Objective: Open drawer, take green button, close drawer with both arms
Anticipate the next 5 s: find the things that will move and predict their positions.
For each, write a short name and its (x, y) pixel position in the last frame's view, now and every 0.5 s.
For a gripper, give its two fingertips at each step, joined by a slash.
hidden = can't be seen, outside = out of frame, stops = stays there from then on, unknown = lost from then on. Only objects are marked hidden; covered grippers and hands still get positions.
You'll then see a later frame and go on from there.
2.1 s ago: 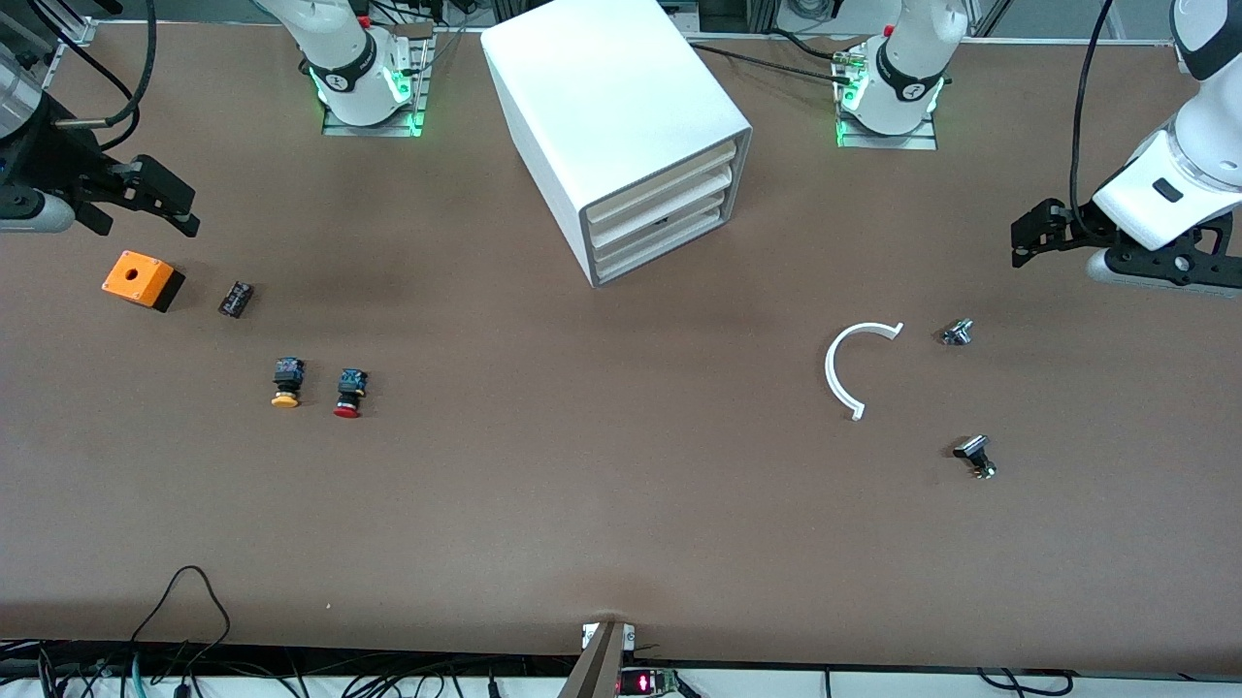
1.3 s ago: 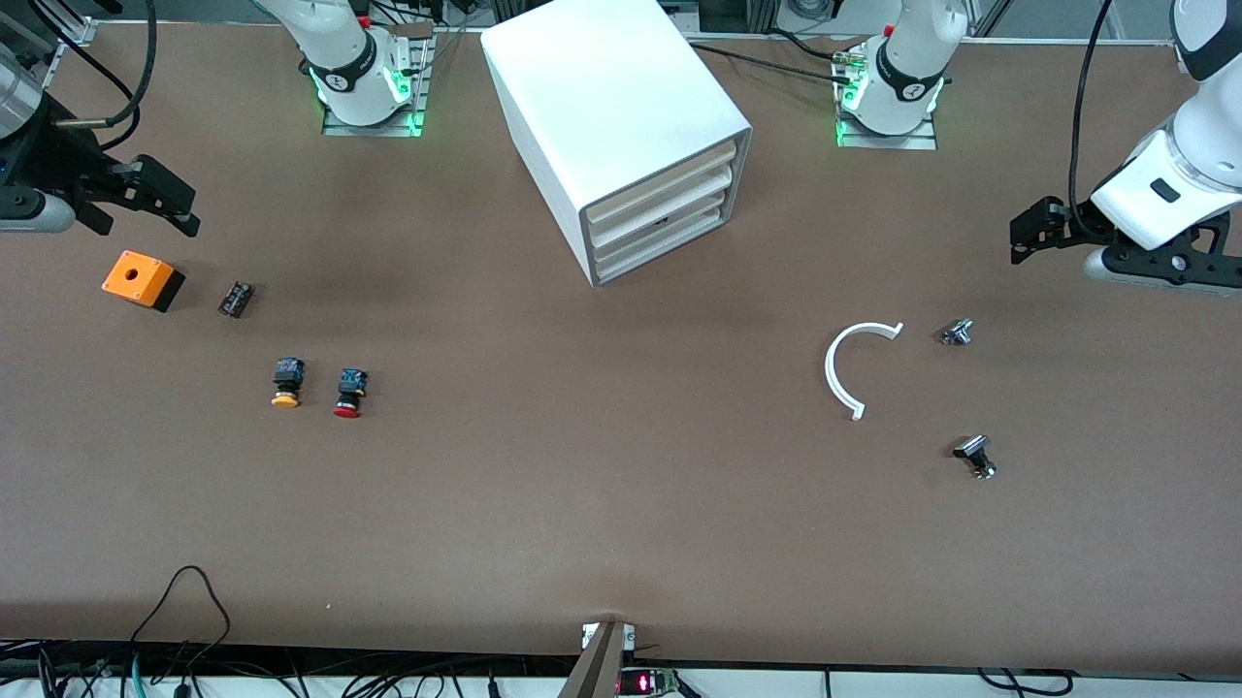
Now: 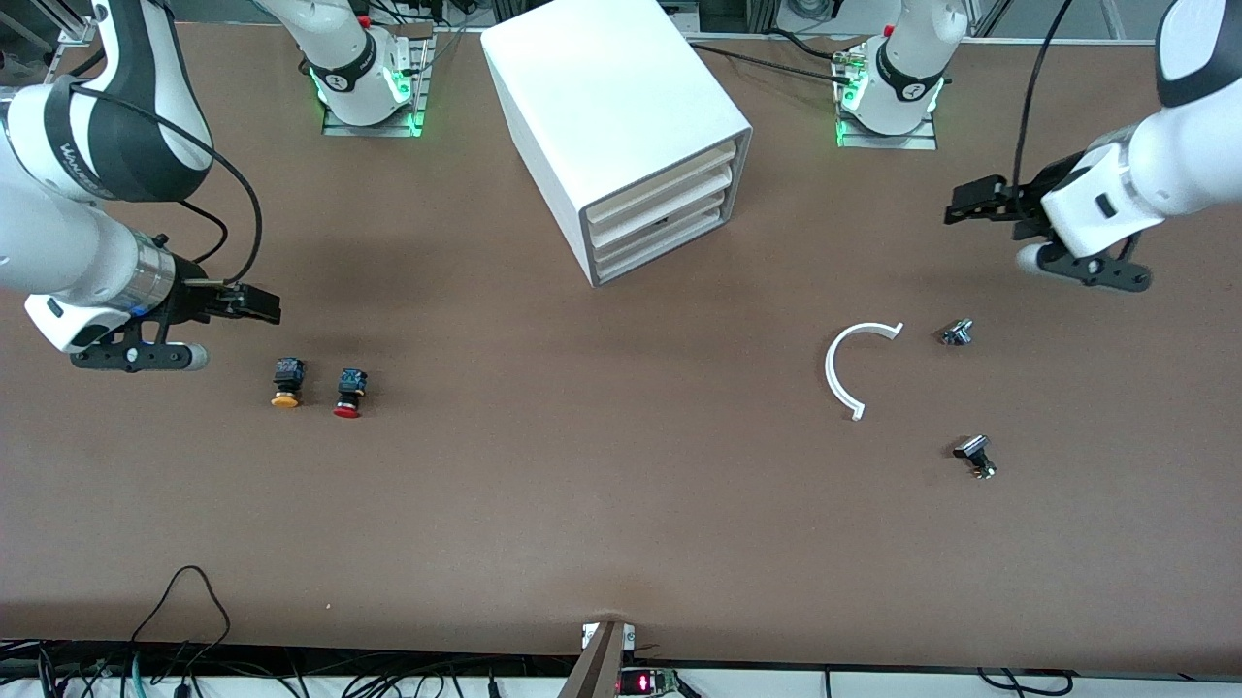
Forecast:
white drawer: (639, 198) (639, 198) (639, 198) (639, 198) (639, 198) (639, 198) (639, 198) (639, 199) (640, 200) (655, 219) (671, 242)
green button: hidden hidden hidden hidden hidden hidden hidden hidden (652, 225) (665, 249) (681, 276)
robot's left gripper: (943, 218)/(1005, 233) (860, 229)/(900, 253) (794, 237)/(814, 269) (747, 216)/(755, 245) (719, 215)/(725, 242) (703, 216)/(707, 241) (680, 203)/(684, 224) (679, 206)/(681, 214) (682, 213)/(683, 218) (705, 249)/(706, 253) (722, 277)/(723, 282)
robot's right gripper: (211, 317)/(275, 318) (258, 330)/(319, 330) (306, 343)/(364, 341) (339, 345)/(395, 344) (379, 343)/(434, 345) (416, 335)/(471, 342) (449, 324)/(502, 338) (494, 321)/(545, 342) (527, 326)/(575, 354) (576, 327)/(619, 363) (624, 311)/(661, 352)

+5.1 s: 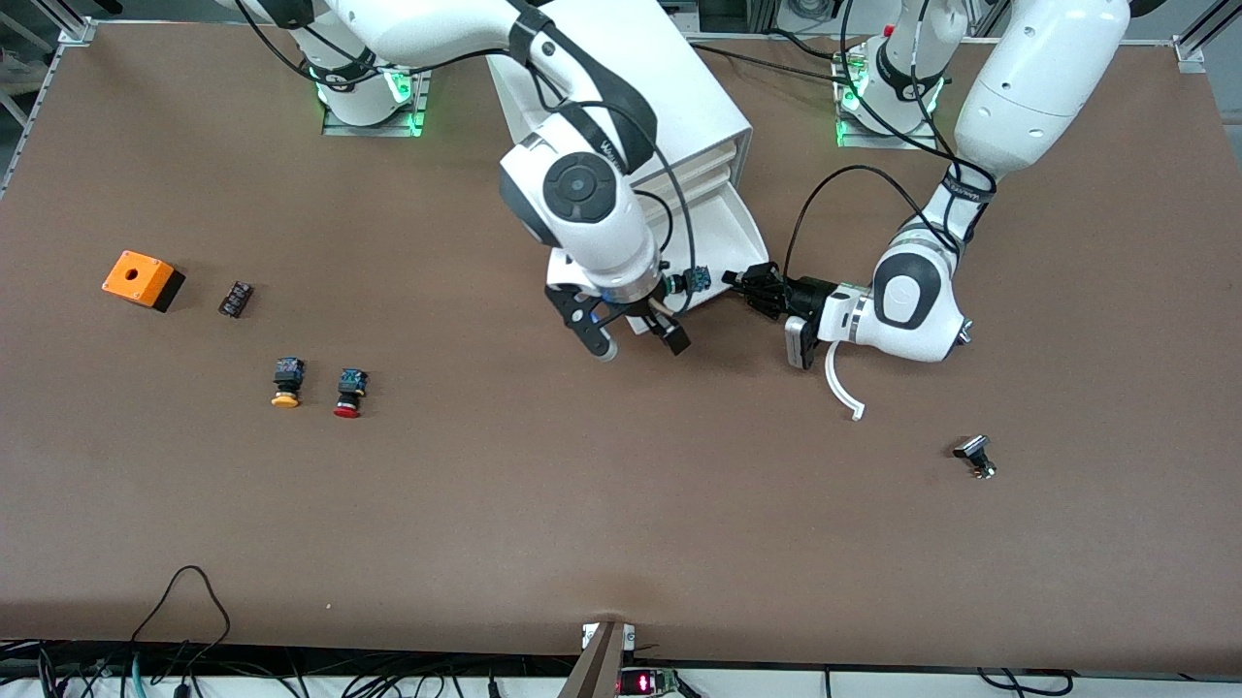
white drawer: (675, 248) (677, 252) (677, 252) (677, 252) (677, 252) (677, 252) (677, 252) (677, 251) (672, 242) (660, 224) (646, 206)
green button: (685, 283) (681, 289) (681, 289) (681, 289) (663, 300) (589, 336) (483, 366) (429, 381) (411, 386) stops
robot's left gripper: (722, 278)/(723, 283) (724, 283)/(726, 289) (744, 290)/(755, 314) (778, 295)/(800, 316) (835, 298)/(878, 315) (802, 320)/(855, 318) (741, 341)/(790, 333) (705, 324)/(752, 309) (692, 311)/(738, 293) (678, 288)/(725, 272) (660, 269)/(707, 254)
robot's right gripper: (638, 302)/(674, 344) (676, 273)/(705, 315) (680, 266)/(706, 309) (688, 278)/(700, 298) (686, 290)/(699, 308) (598, 319)/(621, 332) (480, 353)/(506, 356) (416, 374)/(440, 370) (388, 386)/(410, 380) (386, 392)/(420, 383) (360, 405)/(412, 390)

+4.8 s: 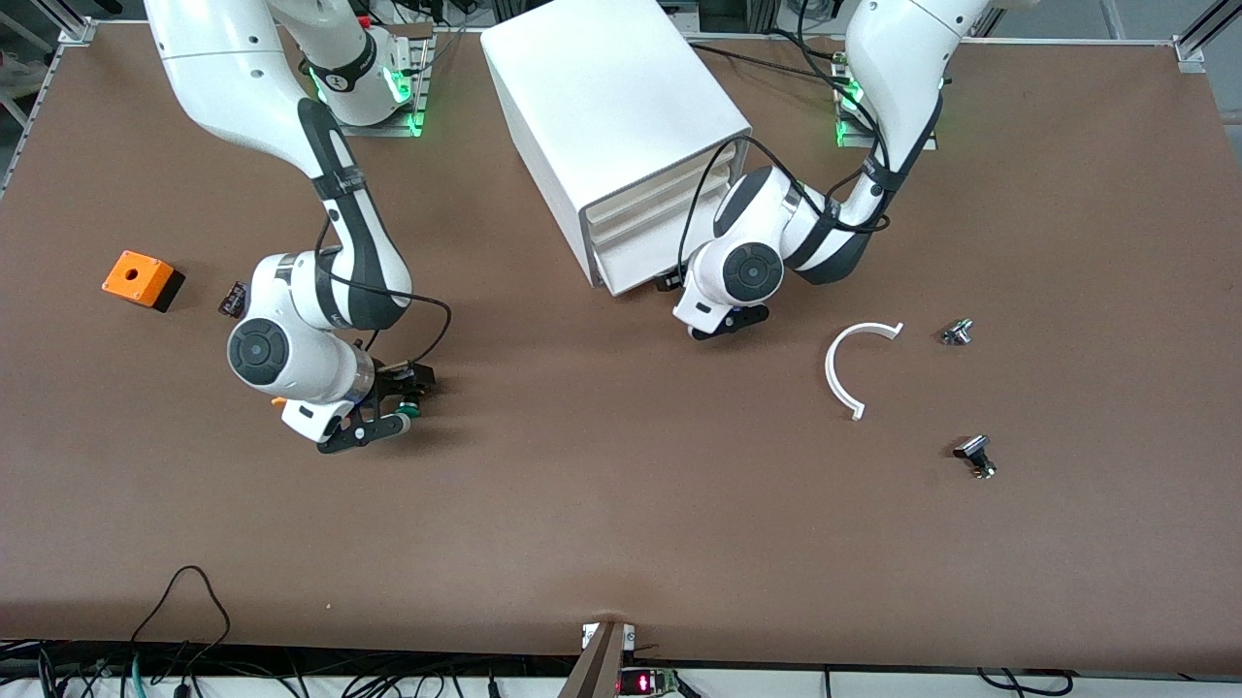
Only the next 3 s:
robot's left gripper: (668, 276)/(714, 261) (649, 256)/(695, 241) (643, 247)/(690, 232) (652, 260)/(700, 243) (746, 295)/(804, 278) (870, 314)/(938, 320) (1008, 286)/(1086, 300)
robot's right gripper: (374, 402)/(424, 387) (317, 401)/(374, 387) (286, 370)/(348, 362) (224, 315)/(292, 312) (159, 250)/(232, 252) (143, 209)/(218, 215) (139, 207)/(216, 214)

